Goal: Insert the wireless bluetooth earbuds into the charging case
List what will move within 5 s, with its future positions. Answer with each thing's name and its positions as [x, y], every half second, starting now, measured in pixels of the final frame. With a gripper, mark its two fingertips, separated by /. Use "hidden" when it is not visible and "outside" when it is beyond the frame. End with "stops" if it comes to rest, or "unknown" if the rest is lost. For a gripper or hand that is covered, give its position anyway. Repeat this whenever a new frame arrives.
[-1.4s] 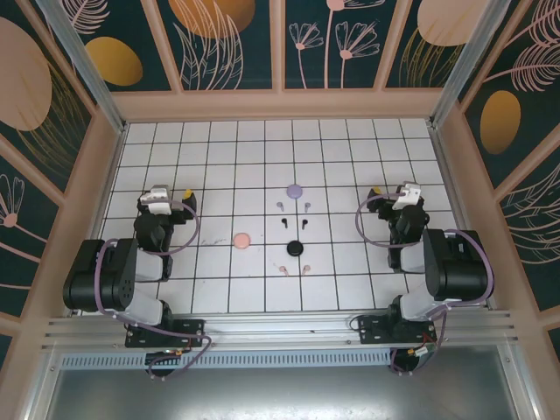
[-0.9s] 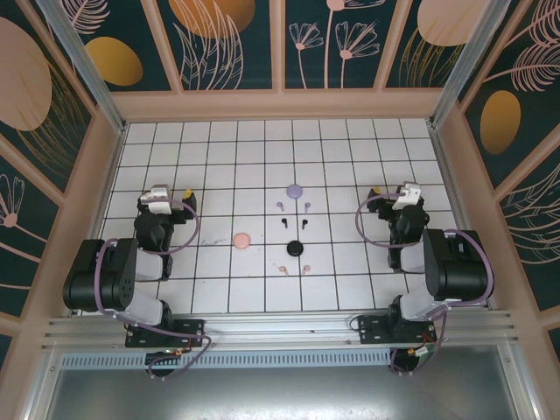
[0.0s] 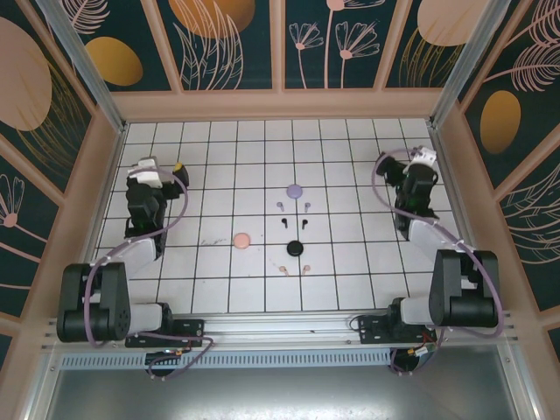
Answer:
pink charging case: [242, 241] [242, 241] [242, 241] [242, 241] [242, 241] hidden hidden hidden hidden [249, 164] hidden
robot's left gripper: [146, 169]/[177, 165] [154, 182]/[178, 169] [160, 176]/[179, 156] [145, 177]/[164, 154] [143, 176]/[162, 153] [143, 176]/[162, 153] [144, 177]/[163, 155] [151, 186]/[166, 161] [174, 195]/[188, 177] [203, 191]/[217, 183] [221, 182]/[233, 178]
robot's right gripper: [388, 155]/[416, 166] [321, 173]/[346, 178] [240, 224]/[267, 219] [234, 240]/[257, 232] [234, 242]/[254, 234] [232, 246]/[251, 238] [233, 243]/[251, 238] [236, 241]/[250, 237] [250, 179]/[264, 182] [247, 155]/[256, 164] [235, 163]/[244, 174]

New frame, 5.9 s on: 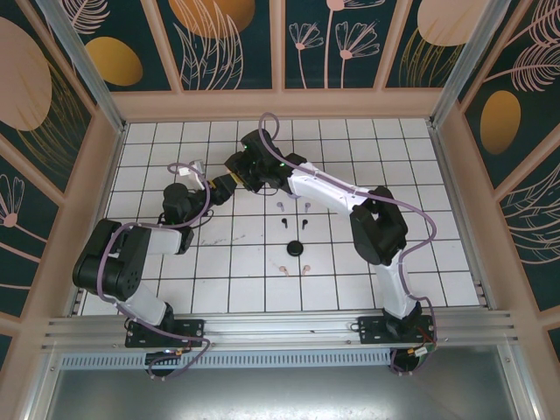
pink charging case: hidden hidden hidden hidden hidden hidden [253, 166] [259, 170] [264, 174] [267, 175] [270, 176]
robot's left gripper: [228, 177]/[236, 175] [230, 177]/[236, 175] [229, 177]/[234, 175] [228, 176]/[232, 175] [230, 176]/[233, 175] [238, 171]/[240, 171] [250, 167]/[252, 168] [265, 182]/[267, 182] [265, 178]/[266, 179] stops
robot's right gripper: [229, 167]/[239, 178] [226, 169]/[235, 179] [226, 168]/[235, 178] [226, 168]/[235, 179] [227, 166]/[238, 179] [276, 143]/[291, 160] [284, 180]/[300, 177] [272, 180]/[285, 175] [269, 180]/[281, 176] [281, 177]/[291, 176] [281, 179]/[288, 176]

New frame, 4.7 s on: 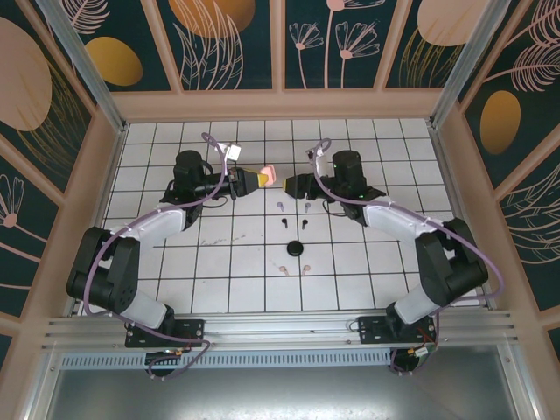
pink charging case: [268, 175] [272, 176] [274, 176] [276, 178] [277, 178] [277, 178] [276, 177] [276, 176] [277, 176] [284, 172] [287, 175]
robot's left gripper: [265, 177]/[266, 178] [270, 178]/[270, 179] [273, 179]/[274, 180] [274, 180]/[275, 181] [274, 179]/[275, 180] [274, 179]/[275, 181] [274, 179]/[275, 180] [274, 178]/[275, 179] [273, 177]/[277, 179] [269, 161]/[280, 170] [274, 171]/[280, 177]
robot's right gripper: [283, 183]/[293, 181] [280, 179]/[287, 176] [280, 176]/[286, 175] [283, 183]/[288, 182] [283, 182]/[289, 180] [280, 177]/[285, 176] [282, 181]/[285, 180] [280, 177]/[283, 176] [281, 177]/[282, 177] [291, 173]/[291, 173] [296, 172]/[296, 172]

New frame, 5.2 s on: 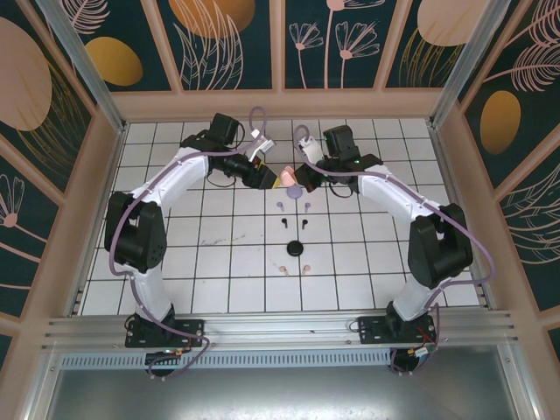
pink charging case: [288, 177] [285, 177] [282, 178] [275, 174] [265, 168] [248, 165] [231, 165] [218, 165] [219, 165] stops
robot's left gripper: [274, 176]/[279, 182] [277, 180]/[281, 185] [278, 181]/[280, 183] [279, 181]/[280, 183] [265, 172]/[267, 175] [243, 170]/[247, 173] [221, 167]/[226, 170] stops
robot's right gripper: [295, 175]/[295, 175] [288, 175]/[288, 175] [285, 176]/[285, 176] [285, 176]/[288, 174] [301, 174]/[312, 169] [280, 249]/[293, 245] [277, 269]/[288, 265] [278, 270]/[288, 266] [279, 270]/[287, 266] [280, 269]/[285, 267] [270, 249]/[274, 248]

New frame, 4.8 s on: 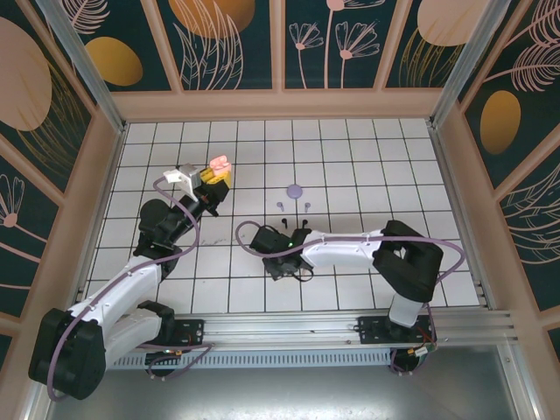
pink charging case: [220, 166] [226, 168] [240, 170] [241, 159] [242, 152] [242, 152] [243, 153] [244, 153] [245, 152] [242, 151] [238, 152]
robot's left gripper: [223, 169]/[228, 172] [228, 171]/[233, 175] [242, 172]/[246, 177] [245, 155]/[250, 161] [246, 153]/[251, 159] [246, 154]/[251, 160] [248, 155]/[253, 161] [249, 155]/[254, 161] [249, 155]/[254, 161] [245, 155]/[250, 160] [240, 153]/[245, 159]
robot's right gripper: [278, 267]/[282, 265] [273, 191]/[276, 190] [263, 144]/[266, 142] [247, 149]/[250, 147] [244, 149]/[246, 146] [244, 148]/[246, 146] [243, 147]/[245, 145] [245, 152]/[247, 150] [240, 159]/[250, 149] [262, 145]/[281, 134] [294, 218]/[312, 219]

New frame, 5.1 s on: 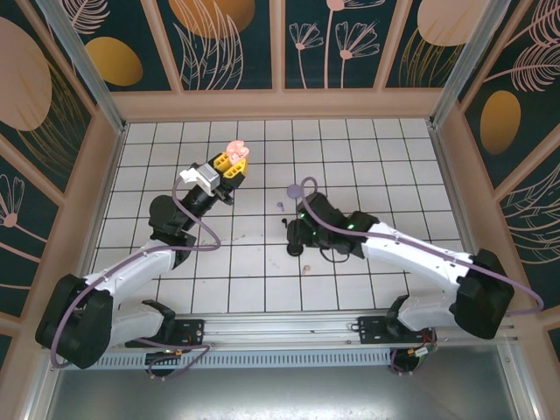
robot's right gripper: [294, 232]/[312, 233] [298, 260]/[314, 265] [301, 265]/[314, 269] [301, 265]/[311, 268] [302, 268]/[312, 269] [302, 268]/[311, 269] [301, 268]/[310, 268] [302, 268]/[310, 268] [303, 267]/[308, 267] [303, 251]/[306, 251] [298, 170]/[301, 171]

